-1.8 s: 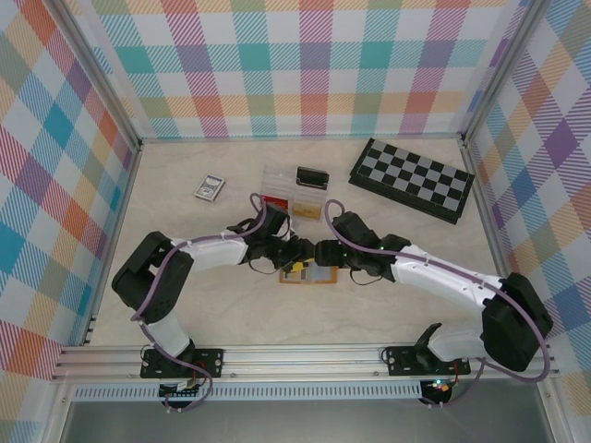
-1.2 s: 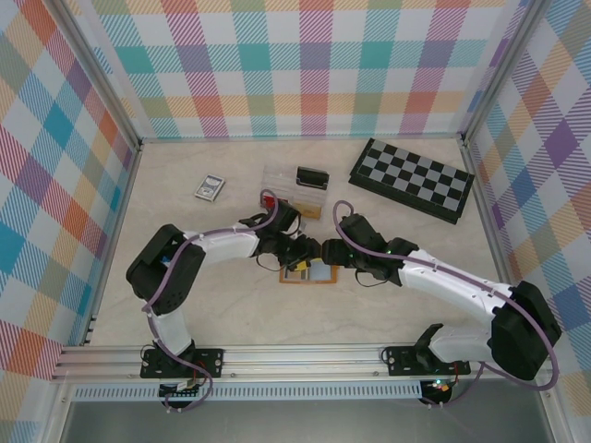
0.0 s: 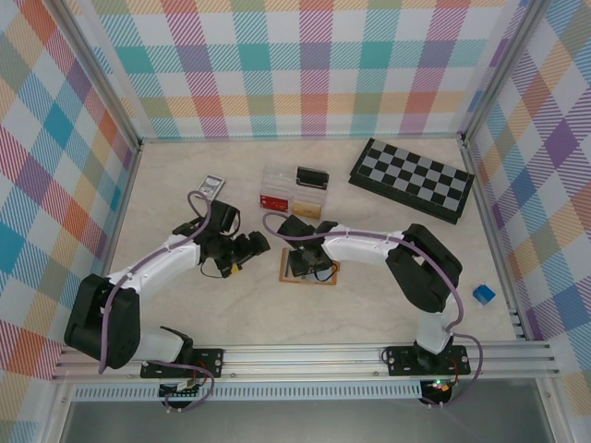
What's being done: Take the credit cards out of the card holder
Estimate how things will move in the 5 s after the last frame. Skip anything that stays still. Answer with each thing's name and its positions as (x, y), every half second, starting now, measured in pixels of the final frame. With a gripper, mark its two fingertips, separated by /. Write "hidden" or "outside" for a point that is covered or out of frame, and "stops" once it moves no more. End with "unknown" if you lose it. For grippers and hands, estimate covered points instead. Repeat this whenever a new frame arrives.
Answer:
gold credit card: hidden hidden hidden (295, 264) (296, 264) (297, 264) (300, 264) (306, 263) (311, 262) (317, 263) (322, 265)
robot's left gripper: (241, 262)/(266, 251) (269, 264)/(280, 259) (285, 268)/(291, 266) (287, 270)/(292, 268) (290, 270)/(294, 268) (292, 269)/(296, 268) (293, 268)/(297, 267) (299, 263)/(303, 261) (308, 263)/(312, 261) (328, 262)/(336, 259) (313, 254)/(321, 251)
robot's right gripper: (302, 265)/(317, 260) (304, 264)/(314, 262) (305, 264)/(313, 262) (306, 264)/(313, 262) (306, 264)/(313, 263) (307, 263)/(314, 263) (309, 264)/(315, 263) (309, 261)/(316, 261) (321, 253)/(329, 253) (342, 244)/(358, 247) (336, 252)/(346, 253)

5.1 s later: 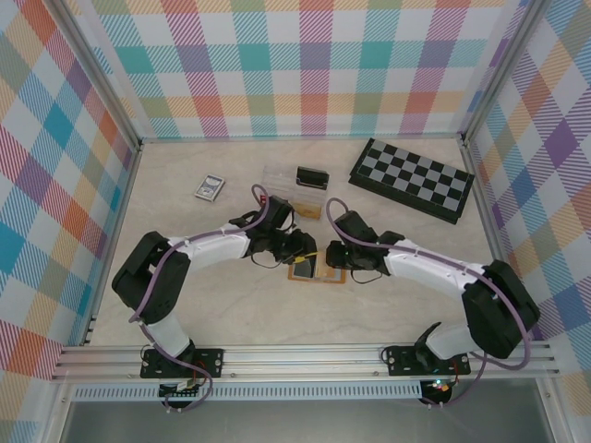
gold credit card: (323, 265) (324, 265) (325, 266) (325, 266) (322, 263) (309, 250) (296, 236) (294, 225) (296, 218) (297, 213) (300, 209)
robot's left gripper: (309, 254)/(317, 251) (309, 264)/(315, 262) (314, 265)/(319, 263) (315, 265)/(320, 263) (318, 264)/(321, 263) (313, 260)/(313, 260) (289, 242)/(289, 242) (286, 226)/(286, 226) (286, 218)/(286, 218) (286, 218)/(286, 218) (261, 242)/(277, 230)
robot's right gripper: (333, 254)/(341, 255) (333, 258)/(340, 259) (333, 263)/(340, 264) (333, 263)/(339, 264) (333, 263)/(339, 263) (333, 262)/(339, 263) (321, 243)/(338, 247) (305, 217)/(315, 227) (301, 214)/(306, 223) (301, 216)/(303, 219) (309, 211)/(309, 211)

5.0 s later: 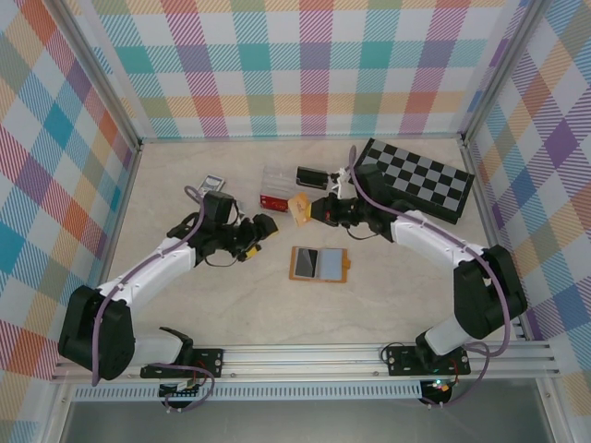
robot's left gripper: (260, 242)/(277, 231) (229, 257)/(258, 245) (229, 259)/(257, 247) (231, 260)/(259, 248) (233, 263)/(261, 250) (234, 261)/(262, 249) stops
robot's right gripper: (309, 211)/(309, 211) (316, 199)/(316, 199) (314, 203)/(314, 203) (315, 202)/(315, 202) (316, 204)/(317, 201) (315, 204)/(316, 200) (315, 202)/(316, 197) (316, 206)/(316, 204) (315, 206)/(315, 205) (314, 208)/(316, 203) (320, 205)/(326, 198)

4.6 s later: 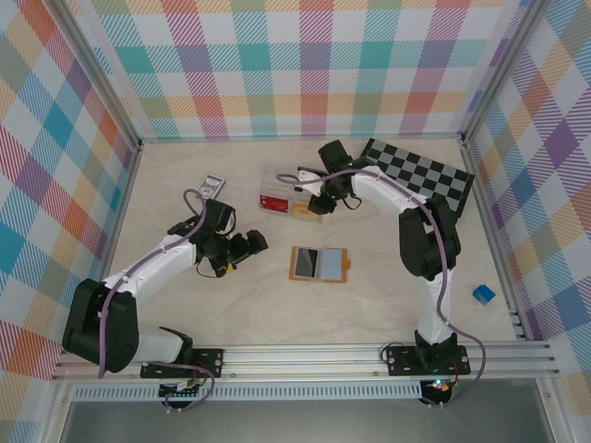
black credit card: (306, 263) (306, 263) (306, 263) (306, 263) (306, 263) (306, 263) (306, 263) (310, 265) (314, 265) stops
robot's left gripper: (236, 261)/(263, 250) (240, 260)/(266, 248) (262, 262)/(287, 253) (290, 259)/(301, 255) (299, 259)/(303, 257) (301, 260)/(303, 259) (301, 260)/(302, 260) (294, 260)/(297, 259) (303, 258)/(305, 257) stops
robot's right gripper: (314, 206)/(316, 200) (323, 211)/(329, 206) (328, 256)/(337, 259) (318, 258)/(323, 260) (316, 255)/(321, 257) (317, 257)/(320, 259) (318, 258)/(319, 259) (323, 260)/(324, 260) (327, 260)/(327, 260) (327, 260)/(328, 260) (331, 260)/(332, 260)

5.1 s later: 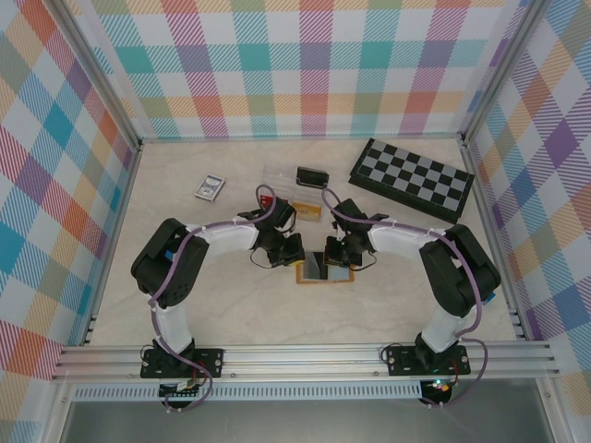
black credit card: (319, 266) (319, 266) (318, 265) (320, 264) (330, 261) (330, 245) (323, 224) (322, 210) (323, 203) (322, 199) (323, 194)
robot's left gripper: (303, 260)/(304, 259) (310, 258)/(310, 258) (307, 262)/(307, 262) (307, 262)/(307, 262) (307, 262)/(307, 262) (292, 248)/(313, 243) (304, 225)/(317, 217) (320, 212)/(323, 209) (322, 200)/(322, 200) (322, 198)/(322, 198) (318, 203)/(321, 199)
robot's right gripper: (331, 260)/(332, 260) (328, 260)/(332, 260) (323, 261)/(330, 262) (323, 261)/(326, 262) (336, 254)/(336, 254) (339, 237)/(339, 237) (331, 216)/(331, 216) (331, 205)/(331, 205) (331, 205)/(334, 210) (332, 201)/(333, 205) (332, 204)/(332, 204)

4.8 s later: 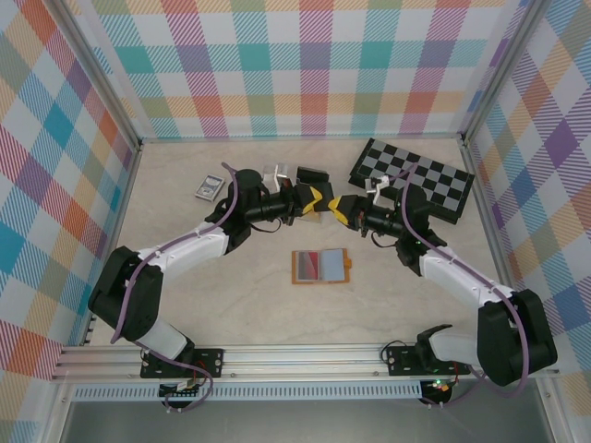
black credit card: (322, 197) (325, 189) (313, 177) (309, 175) (311, 176) (311, 176) (311, 176) (311, 177) (310, 179) stops
robot's left gripper: (321, 196)/(321, 196) (289, 219)/(305, 205) (239, 239)/(265, 224) (239, 247)/(265, 232) (244, 251)/(270, 236) (245, 255)/(270, 241) stops
robot's right gripper: (332, 201)/(332, 203) (335, 195)/(335, 195) (326, 181)/(327, 181) (321, 171)/(321, 171) (327, 172)/(327, 172) (327, 175)/(327, 175) (326, 175)/(326, 175) (325, 176)/(325, 175) (323, 179)/(323, 179) (322, 183)/(322, 183) (321, 184)/(321, 182)

